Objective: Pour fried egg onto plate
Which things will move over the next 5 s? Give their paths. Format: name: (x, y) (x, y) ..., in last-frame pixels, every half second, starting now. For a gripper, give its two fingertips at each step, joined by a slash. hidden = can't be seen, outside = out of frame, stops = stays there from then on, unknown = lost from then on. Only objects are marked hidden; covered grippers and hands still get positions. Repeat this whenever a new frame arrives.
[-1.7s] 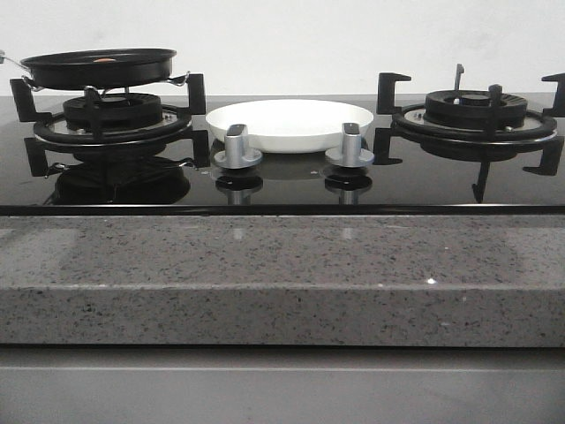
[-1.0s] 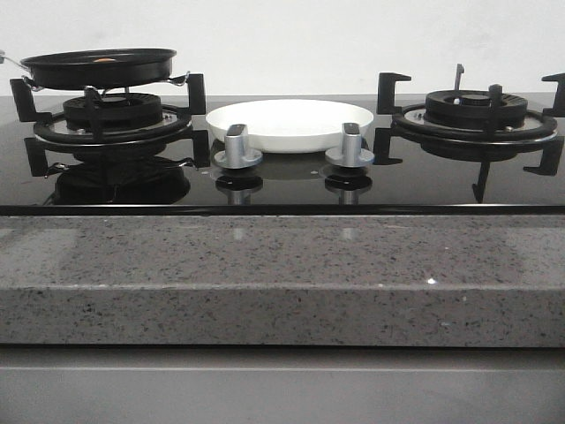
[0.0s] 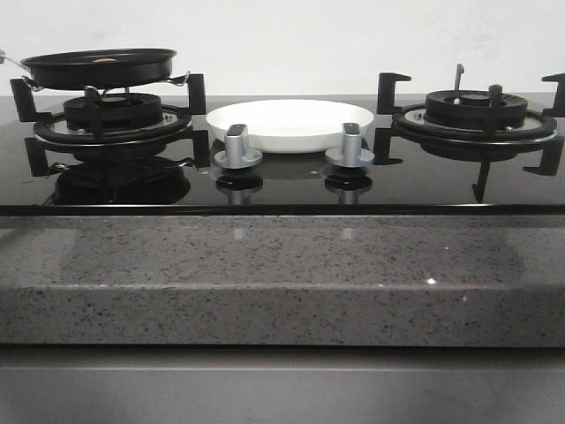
white plate: (290, 125) (290, 125) (290, 125) (290, 125) (290, 125) (290, 125) (290, 125) (290, 125) (290, 125) (287, 107) (283, 82)
robot's right gripper: outside outside outside outside (427, 30)/(469, 40) (363, 77)/(394, 85) (359, 102)/(382, 108) (358, 109)/(381, 114) (359, 114)/(379, 119) (364, 110)/(366, 111) outside

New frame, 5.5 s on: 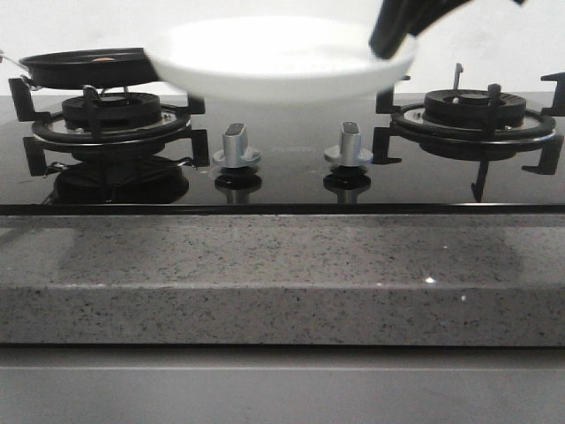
white plate: (280, 59) (283, 82) (286, 105) (288, 124) stops
robot's right gripper: (390, 40)/(392, 41) (392, 100)/(394, 101) stops

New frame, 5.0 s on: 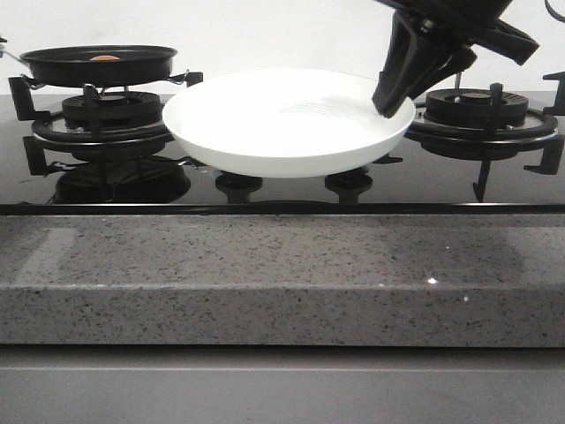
black frying pan: (98, 65) hidden hidden hidden (248, 5) (259, 10) (174, 9) (134, 22) (112, 37) (99, 55) (101, 67)
fried egg: (105, 60) hidden hidden hidden (234, 4) (260, 106) (266, 132) stops

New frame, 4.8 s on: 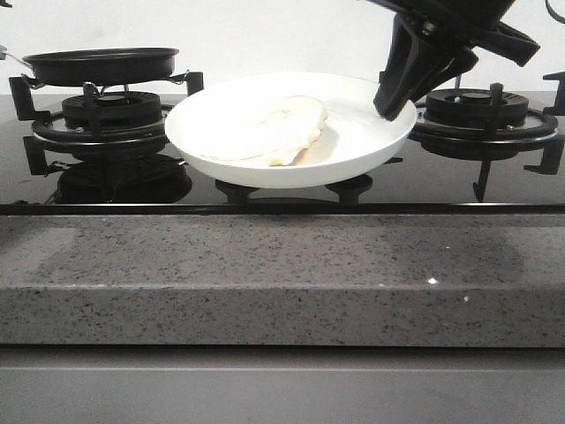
white plate: (290, 131) (290, 131) (290, 131) (290, 131) (290, 131) (289, 124) (287, 116) (288, 122) (290, 126) stops
fried egg: (266, 132) (266, 132) (266, 132) (266, 132) (266, 132) (265, 126) (265, 118) (269, 120) stops
robot's right gripper: (393, 102)/(395, 102) (393, 102)/(395, 102) (393, 102)/(395, 102) (393, 102)/(395, 102) (393, 102)/(395, 102) (393, 102)/(395, 102) (372, 25)/(375, 26) (373, 75)/(376, 75) (367, 96)/(390, 106) (396, 7)/(420, 16) outside

